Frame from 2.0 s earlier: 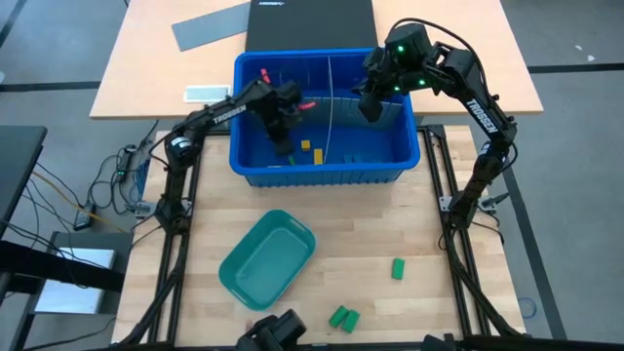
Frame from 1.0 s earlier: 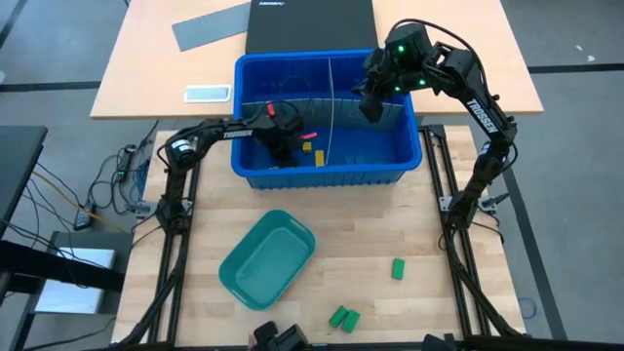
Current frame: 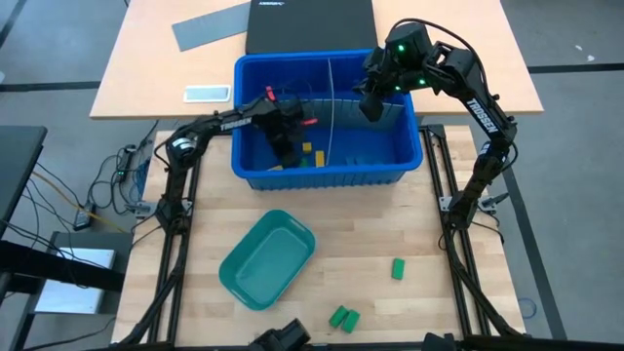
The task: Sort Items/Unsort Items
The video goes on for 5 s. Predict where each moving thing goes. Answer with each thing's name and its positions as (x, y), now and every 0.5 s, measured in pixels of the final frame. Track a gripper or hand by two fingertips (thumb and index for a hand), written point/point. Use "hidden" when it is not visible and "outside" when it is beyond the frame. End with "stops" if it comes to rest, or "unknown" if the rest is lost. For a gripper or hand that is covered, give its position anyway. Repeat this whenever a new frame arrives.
blue divided bin: (327, 120) (329, 124) (329, 124) (329, 125) (330, 128) (332, 130) (332, 132) (332, 133) stops
teal plastic tray: (267, 259) (267, 259) (267, 259) (267, 259) (267, 259) (267, 259) (267, 259) (267, 259) (267, 259) (270, 270) (272, 276)
green block: (303, 162) (305, 167) (304, 168) (306, 169) (309, 174) (311, 178) (313, 181) (313, 181) (314, 181) (317, 187) (319, 189)
robot's left gripper: (292, 167)/(293, 168) (291, 169)/(297, 178) (294, 168)/(294, 168) (303, 158)/(303, 158) (296, 174)/(300, 180) (295, 182)/(299, 192) (305, 193)/(305, 194) (314, 177)/(314, 177) (303, 188)/(305, 193) (303, 193)/(308, 202) (304, 189)/(304, 189)

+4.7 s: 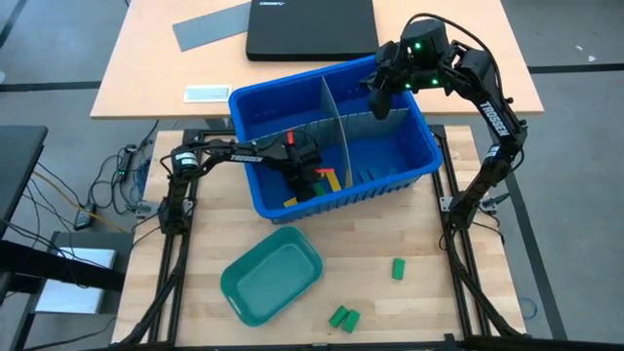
green block: (319, 189) (319, 189) (319, 189) (319, 189) (319, 189) (317, 188) (305, 183) stops
robot's left gripper: (303, 192)/(305, 197) (303, 186)/(303, 186) (305, 192)/(305, 194) (322, 183)/(320, 190) (321, 183)/(320, 190) (314, 183)/(313, 189) (297, 175)/(297, 178) (302, 177)/(302, 180) stops
robot's right gripper: (358, 84)/(358, 84) (358, 84)/(358, 84) (358, 84)/(358, 84) (357, 83)/(357, 83) (355, 87)/(355, 87) (355, 87)/(355, 87) (355, 87)/(355, 87) (355, 87)/(355, 87) (354, 90)/(354, 90) (354, 93)/(354, 93) (353, 96)/(353, 96)

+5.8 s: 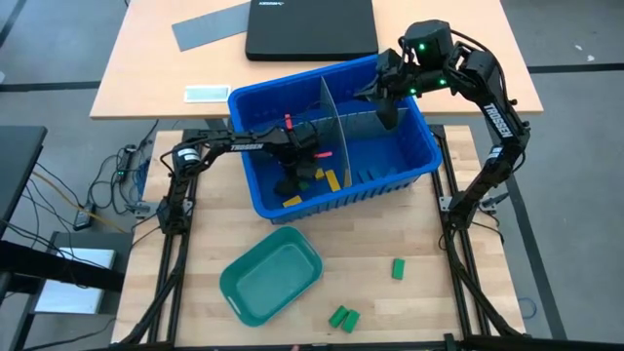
green block: (303, 184) (302, 183) (305, 179) (321, 163) (311, 113) hidden hidden hidden hidden hidden hidden
hand on the left: outside outside outside outside (271, 341)/(258, 328) (241, 321)/(226, 306) (222, 337)/(207, 326) outside outside outside outside
robot's left gripper: (303, 180)/(298, 189) (303, 180)/(298, 190) (303, 180)/(302, 182) (317, 164)/(316, 167) (302, 105)/(303, 108) (287, 90)/(295, 98) (254, 97)/(259, 100) (232, 115)/(232, 115) (239, 145)/(239, 145) (239, 116)/(239, 116) (243, 88)/(243, 88)
robot's right gripper: (355, 97)/(355, 97) (355, 98)/(355, 98) (356, 96)/(356, 96) (355, 90)/(355, 90) (360, 81)/(360, 81) (361, 84)/(361, 84) (361, 84)/(361, 84) (364, 93)/(364, 93) (366, 102)/(366, 102) (361, 104)/(361, 104) (361, 104)/(361, 104)

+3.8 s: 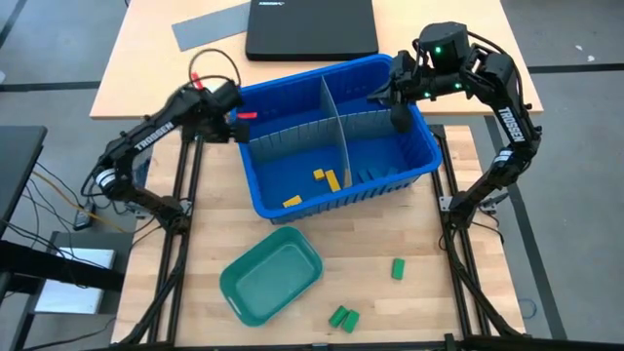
blue divided bin: (333, 137) (332, 133) (330, 128) (329, 123) stops
robot's left gripper: (223, 140)/(223, 140) (239, 131)/(239, 131) (245, 94)/(245, 94) (240, 84)/(241, 84) (236, 57)/(236, 57) (255, 47)/(255, 47) (297, 69)/(297, 69) (303, 85)/(303, 85) stops
robot's right gripper: (367, 100)/(367, 100) (364, 106)/(364, 106) (361, 105)/(361, 105) (360, 102)/(360, 102) (360, 107)/(360, 107) (369, 196)/(369, 196) (359, 248)/(359, 248) (386, 267)/(389, 267) (402, 263)/(413, 264) (394, 263)/(409, 265) (395, 260)/(403, 261)

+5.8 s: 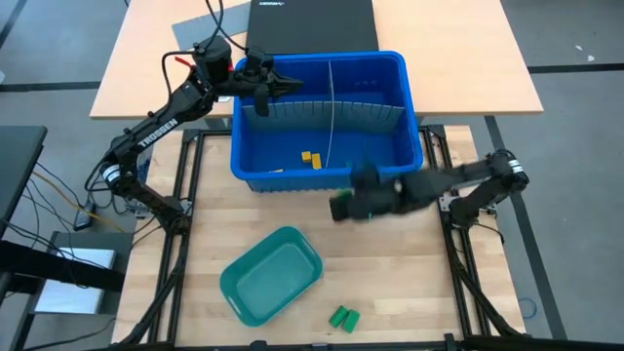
green block: (343, 196) (335, 57) hidden hidden hidden hidden hidden hidden hidden hidden hidden
hand on the right: outside outside (326, 335)/(357, 304) (341, 347)/(367, 307) outside outside outside outside outside outside outside
robot's left gripper: (303, 85)/(303, 85) (299, 71)/(299, 71) (295, 62)/(295, 62) (295, 64)/(295, 64) (296, 75)/(296, 75) (295, 75)/(295, 76) (294, 75)/(294, 75) (294, 75)/(294, 75) (294, 77)/(294, 77) (294, 77)/(294, 77) (290, 80)/(290, 80)
robot's right gripper: (341, 201)/(348, 199) (329, 62)/(336, 61) (309, 65)/(318, 66) (303, 76)/(310, 73) (330, 170)/(334, 159) (357, 285)/(355, 265) (358, 337)/(348, 317) (351, 339)/(342, 321) (359, 331)/(350, 316) (360, 314)/(356, 305) (363, 266)/(363, 256)

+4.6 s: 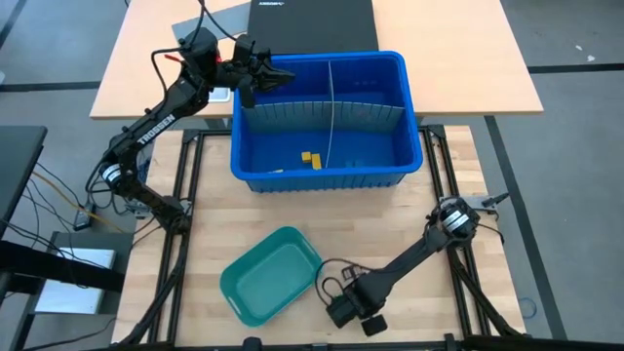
robot's left gripper: (294, 77)/(294, 77) (288, 76)/(288, 76) (279, 63)/(279, 63) (280, 51)/(280, 51) (285, 52)/(285, 52) (285, 52)/(285, 52) (286, 56)/(286, 56) (286, 61)/(286, 61) (286, 66)/(286, 66) stops
robot's right gripper: (363, 308)/(360, 299) (356, 247)/(357, 238) (308, 117)/(313, 110) (308, 80)/(315, 75) (309, 87)/(322, 77) (316, 152)/(317, 152) (334, 256)/(334, 255) (343, 289)/(340, 282) (342, 312)/(332, 296) (341, 314)/(330, 301) (337, 304)/(334, 296)

